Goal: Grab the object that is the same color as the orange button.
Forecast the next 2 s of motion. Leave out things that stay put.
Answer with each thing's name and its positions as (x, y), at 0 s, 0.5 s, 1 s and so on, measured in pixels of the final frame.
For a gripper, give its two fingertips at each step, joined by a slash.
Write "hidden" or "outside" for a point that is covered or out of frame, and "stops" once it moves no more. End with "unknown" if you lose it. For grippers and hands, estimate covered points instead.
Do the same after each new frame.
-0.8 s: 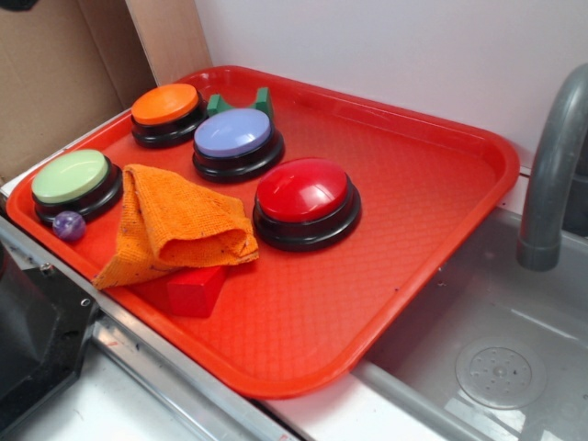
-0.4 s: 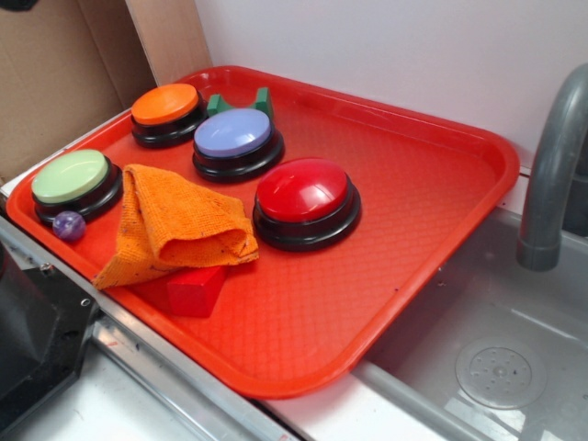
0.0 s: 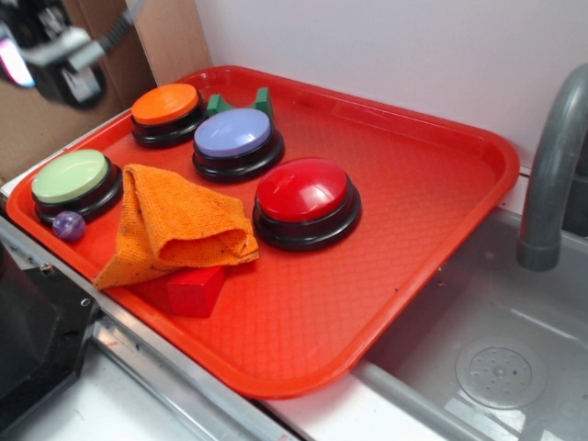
robot's right gripper: (36, 80)/(84, 94) (95, 181)/(157, 195) (130, 230)/(185, 244) (148, 234)/(176, 243) (150, 182)/(168, 188)

